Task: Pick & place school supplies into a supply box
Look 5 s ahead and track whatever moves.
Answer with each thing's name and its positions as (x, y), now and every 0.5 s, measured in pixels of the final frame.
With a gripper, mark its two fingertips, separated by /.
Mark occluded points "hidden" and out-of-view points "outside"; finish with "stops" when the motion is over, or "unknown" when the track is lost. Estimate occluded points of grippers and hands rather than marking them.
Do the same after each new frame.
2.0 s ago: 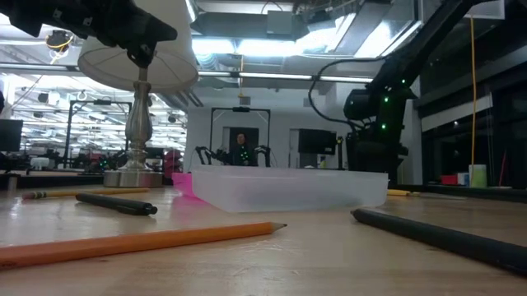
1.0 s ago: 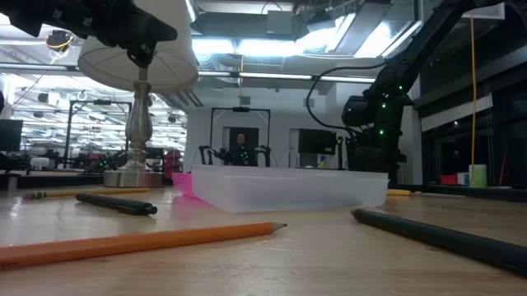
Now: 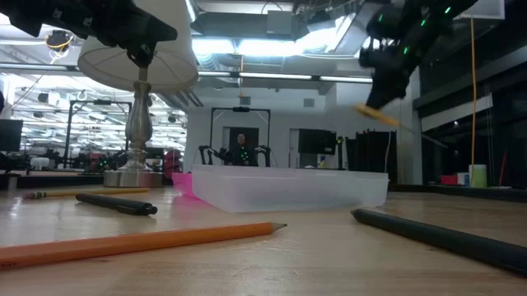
yellow-handled scissors: (394, 124) (382, 77) (383, 68) (389, 60) (375, 53) (339, 78) (304, 103) (285, 126) (291, 138) (293, 143) (296, 147)
robot's right gripper: (365, 110)/(366, 111) (364, 56)/(364, 60) (378, 36)/(375, 40) (386, 23)/(383, 26) (372, 2)/(368, 7) (305, 19)/(304, 26) (253, 60)/(255, 65) (252, 114)/(255, 116) (252, 119)/(255, 121) (257, 130)/(259, 132) (257, 130)/(259, 132)

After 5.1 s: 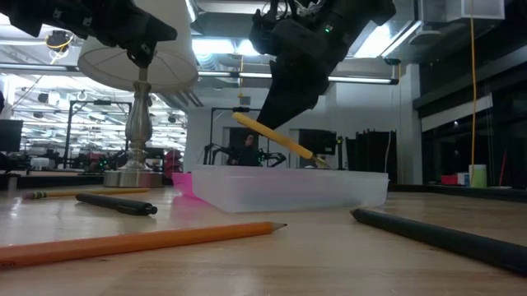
yellow-handled scissors: (296, 148) (299, 149) (299, 149) (299, 149) (299, 153) (300, 172) (300, 171) (299, 171) (299, 181) (300, 191) (300, 197)
robot's right gripper: (257, 130)/(259, 132) (259, 132)/(261, 134) (259, 131)/(261, 134) (259, 131)/(261, 134) (257, 130)/(258, 132) (260, 161)/(261, 161) (258, 160)/(259, 160) (258, 160)/(258, 160) (258, 157)/(259, 158) (275, 84)/(275, 85) (305, 82)/(305, 82)

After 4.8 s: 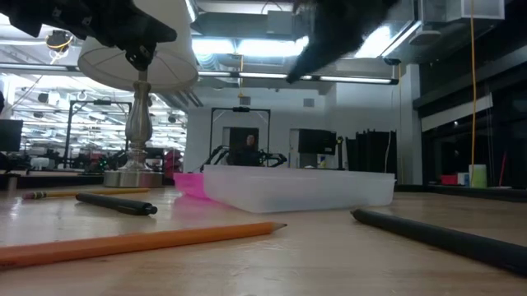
robot's left gripper: (175, 35)/(175, 35) (180, 59)/(179, 59) (175, 84)/(175, 83) (158, 90)/(158, 90) (146, 105)/(149, 104) (103, 135)/(114, 137) (101, 167)/(112, 169) (108, 185)/(117, 186) (103, 193)/(111, 194) (107, 194)/(110, 194) (110, 190)/(111, 190)
robot's right gripper: (289, 83)/(288, 83) (327, 84)/(327, 84) (339, 111)/(338, 111) (333, 105)/(332, 105) (328, 103)/(327, 103) (330, 105)/(329, 105) (333, 112)/(332, 112) (334, 115)/(333, 115) stops

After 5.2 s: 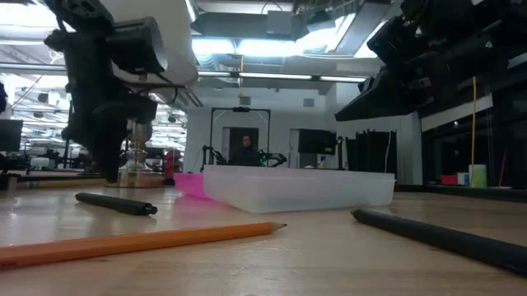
yellow pencil with eraser: (89, 182) (125, 132) (175, 84) (211, 74) (246, 81) (281, 88) (290, 116) (290, 149) (289, 173) (288, 197) (288, 198)
robot's left gripper: (115, 179)/(116, 179) (144, 126)/(144, 126) (193, 59)/(193, 59) (218, 63)/(218, 62) (263, 49)/(263, 48) (291, 75)/(292, 74) (294, 110)/(295, 109) (293, 140)/(294, 140) (293, 140)/(295, 139) (283, 123)/(284, 122) (238, 65)/(238, 65)
robot's right gripper: (335, 118)/(334, 118) (340, 123)/(339, 123) (341, 118)/(340, 118) (340, 115)/(338, 116) (337, 104)/(336, 104) (358, 74)/(357, 75) (361, 72)/(360, 73) (361, 71)/(360, 72) (361, 74)/(360, 74) (357, 101)/(356, 101) (353, 95)/(352, 95)

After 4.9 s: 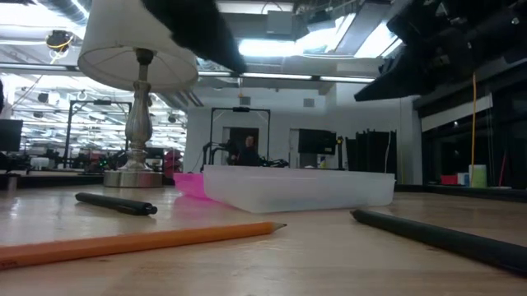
robot's left gripper: (244, 70)/(244, 70) (218, 54)/(218, 54) stops
robot's right gripper: (354, 97)/(353, 98) (339, 79)/(340, 80) (330, 89)/(331, 90) (355, 113)/(356, 114) (365, 127)/(366, 127) (374, 155)/(384, 157) (366, 161)/(378, 164) (366, 172)/(378, 177) (360, 192)/(373, 196) (364, 202)/(377, 202) (366, 200)/(372, 200)

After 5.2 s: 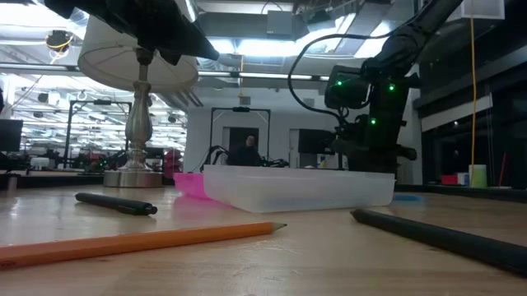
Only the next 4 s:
light blue pen: (380, 197) (377, 184) (364, 132) (366, 84) (376, 60) (372, 57) (354, 55) (330, 85) (305, 124)
robot's right gripper: (367, 199)/(369, 199) (364, 189)/(365, 189) (342, 128)/(343, 129) (349, 57)/(349, 58) (366, 38)/(365, 39) (362, 32)/(360, 33) (343, 30)/(342, 31) (296, 67)/(295, 68) (283, 117)/(282, 116)

